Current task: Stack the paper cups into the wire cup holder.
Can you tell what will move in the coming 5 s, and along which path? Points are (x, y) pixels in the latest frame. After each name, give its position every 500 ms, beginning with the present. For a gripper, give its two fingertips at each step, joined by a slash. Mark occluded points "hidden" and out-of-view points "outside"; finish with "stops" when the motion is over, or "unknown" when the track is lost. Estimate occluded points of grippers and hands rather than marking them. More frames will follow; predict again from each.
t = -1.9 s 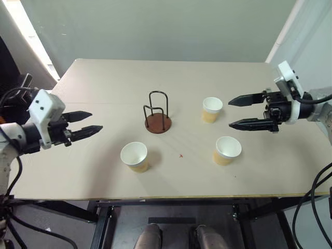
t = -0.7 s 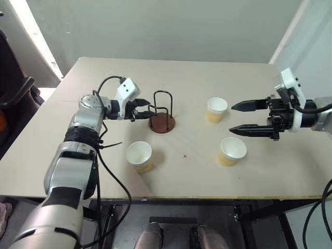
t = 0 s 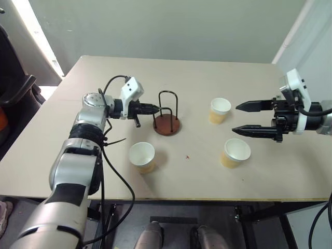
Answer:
wire cup holder with wooden base: (166, 116) (191, 138) (185, 150) (188, 152) (188, 152) (187, 153) (185, 153) (183, 154) stops
yellow and white paper cup: (236, 153) (236, 153) (234, 153) (234, 153) (234, 153) (232, 153) (232, 145) (224, 113) (198, 127) (192, 133) (183, 146)
yellow and white paper cup: (219, 110) (219, 110) (217, 111) (217, 111) (217, 111) (216, 111) (214, 111) (211, 110) stops
yellow and white paper cup: (143, 158) (143, 158) (144, 158) (144, 158) (144, 158) (141, 160) (139, 161) (136, 162) (134, 163) stops
left gripper: (159, 108)/(160, 110) (184, 131)/(184, 133) (178, 143)/(178, 146) (181, 142)/(185, 152) (174, 144)/(180, 160) (147, 131)/(153, 149) (139, 129)/(144, 150) (133, 128)/(138, 148) (129, 132)/(136, 151) (128, 130)/(135, 149) (129, 124)/(137, 143)
right gripper: (236, 108)/(232, 130) (223, 139)/(224, 163) (220, 143)/(220, 165) (222, 142)/(220, 164) (229, 143)/(227, 166) (230, 152)/(230, 168) (231, 149)/(227, 155) (226, 120)/(222, 125) (205, 129)/(200, 138) (199, 126)/(196, 138) (193, 100)/(196, 120)

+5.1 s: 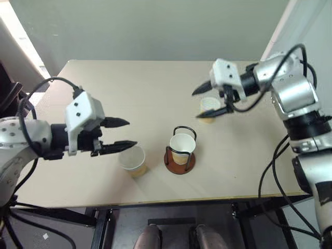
yellow and white paper cup: (210, 110) (207, 109) (210, 109) (199, 114) (186, 121) (181, 131) (177, 142) (175, 144) (177, 144) stops
yellow and white paper cup: (133, 161) (130, 162) (131, 161) (129, 161) (128, 161) (128, 161) (127, 161) (126, 162) (130, 157) (140, 138) (150, 120)
left gripper: (130, 123)/(137, 142) (136, 104)/(146, 120) (137, 108)/(147, 125) (138, 110)/(148, 127) (140, 112)/(149, 129) (141, 114)/(150, 132) (139, 118)/(147, 135) (129, 126)/(132, 145) (132, 133)/(130, 150) (143, 118)/(142, 130) (154, 104)/(155, 109)
right gripper: (192, 94)/(196, 117) (206, 101)/(203, 116) (206, 109)/(206, 114) (201, 115)/(198, 122) (194, 122)/(189, 134) (188, 131)/(189, 144) (181, 133)/(190, 151) (174, 110)/(182, 141) (178, 106)/(181, 136) (194, 108)/(198, 138) (210, 109)/(215, 139)

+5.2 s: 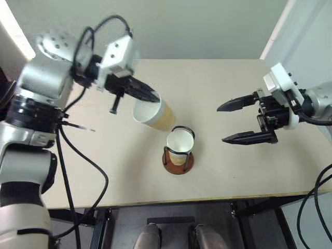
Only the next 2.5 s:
yellow and white paper cup: (154, 112) (171, 123) (174, 133) (181, 141) stops
left gripper: (158, 98)/(160, 101) (179, 109)/(180, 113) (184, 121)/(183, 125) (192, 117)/(184, 131) (140, 126)/(140, 142) (99, 135)/(106, 150)
right gripper: (217, 110)/(222, 140) (225, 107)/(226, 137) (224, 109)/(224, 138) (221, 111)/(221, 141) (237, 110)/(235, 134) (248, 109)/(246, 128)

